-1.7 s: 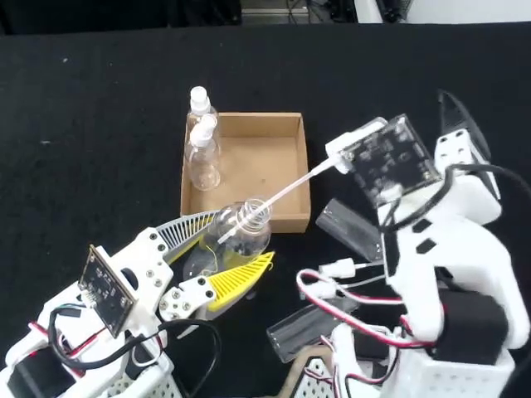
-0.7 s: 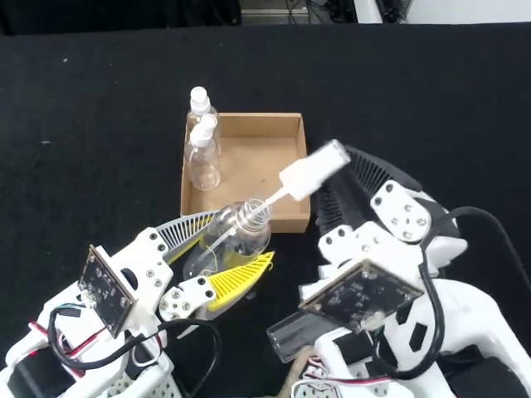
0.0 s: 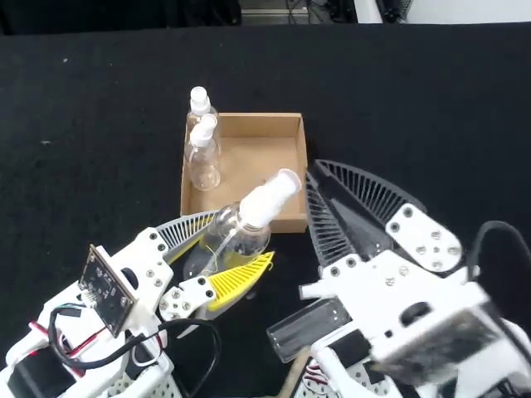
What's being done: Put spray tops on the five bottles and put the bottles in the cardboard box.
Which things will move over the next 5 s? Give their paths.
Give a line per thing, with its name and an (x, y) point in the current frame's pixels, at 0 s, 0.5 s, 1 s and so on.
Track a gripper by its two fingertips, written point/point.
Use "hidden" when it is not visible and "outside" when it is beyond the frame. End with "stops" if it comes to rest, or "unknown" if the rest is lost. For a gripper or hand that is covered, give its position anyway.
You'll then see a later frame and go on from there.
clear plastic bottle: (227, 243) (128, 187) (42, 171) hidden hidden hidden hidden hidden hidden hidden hidden
white spray top: (259, 210) (133, 136) hidden hidden hidden hidden hidden hidden hidden hidden hidden
left gripper: (226, 211)/(274, 253) (113, 161)/(170, 172) (27, 156)/(73, 141) (0, 182)/(14, 153) (0, 196)/(0, 165) outside outside outside outside outside outside
right gripper: (306, 170)/(315, 161) (318, 183)/(329, 173) (289, 188)/(299, 180) (255, 195)/(262, 190) (248, 206)/(253, 203) (248, 211)/(253, 208) stops

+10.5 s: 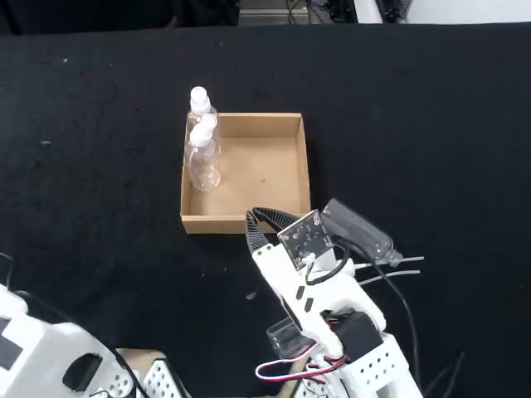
clear plastic bottle: hidden hidden hidden hidden (5, 167) (111, 163) (169, 177) (188, 184) (197, 192) (194, 192) (197, 186)
white spray top: hidden hidden hidden hidden hidden (90, 132) (139, 147) (170, 157) (182, 164) (183, 163) (189, 156)
left gripper: outside outside outside outside (0, 162)/(11, 143) (76, 133)/(130, 128) (133, 149)/(186, 147) (161, 152)/(214, 155) (173, 163)/(222, 171) (171, 158)/(222, 167) (179, 154)/(225, 165)
right gripper: (248, 211)/(253, 208) (248, 211)/(253, 208) (248, 211)/(253, 208) (248, 211)/(253, 208) (285, 192)/(291, 190) (296, 187)/(302, 185) stops

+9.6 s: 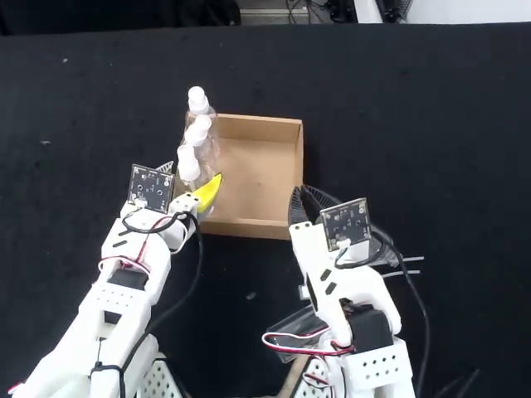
left gripper: (173, 161)/(222, 173) (169, 153)/(219, 167) (154, 178)/(206, 197) (108, 189)/(161, 198) (111, 197)/(163, 203) (120, 199)/(170, 206) (128, 200)/(178, 207) (129, 201)/(178, 208) (129, 202)/(179, 210) (130, 203)/(179, 211) (118, 206)/(167, 212)
right gripper: (296, 187)/(302, 185) (296, 187)/(302, 185) (296, 187)/(302, 185) (299, 193)/(304, 191) (303, 185)/(309, 182) (314, 149)/(321, 147) (314, 152)/(320, 150) (311, 150)/(317, 148) (308, 148)/(315, 146) (305, 146)/(312, 144) (343, 181)/(348, 178)

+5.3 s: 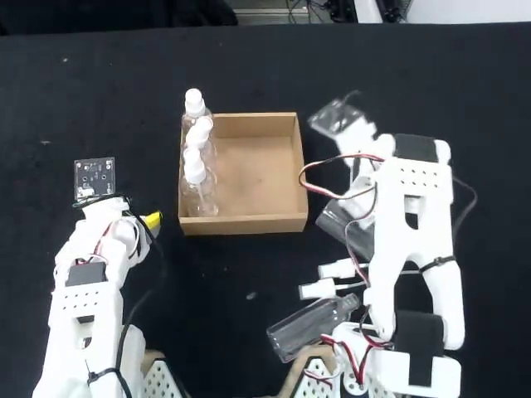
clear plastic bottle: (358, 233) (358, 233) (358, 232) (431, 212) (434, 214) stops
white spray top: (353, 267) (353, 267) (353, 267) (353, 267) (353, 267) (353, 267) (353, 267) (353, 267) (352, 268) (338, 265) (322, 258)
white spray top: (337, 286) (337, 286) (337, 286) (337, 286) (337, 286) (337, 286) (337, 286) (337, 286) (333, 286) (313, 280) (292, 271)
right gripper: (365, 201)/(370, 198) (352, 217)/(357, 213) (363, 211)/(368, 207) (436, 211)/(442, 213) (412, 217)/(417, 216) (394, 226)/(399, 222) (401, 242)/(405, 239) (405, 258)/(408, 254) (394, 262)/(397, 258) (370, 254)/(373, 249) (347, 247)/(350, 243)

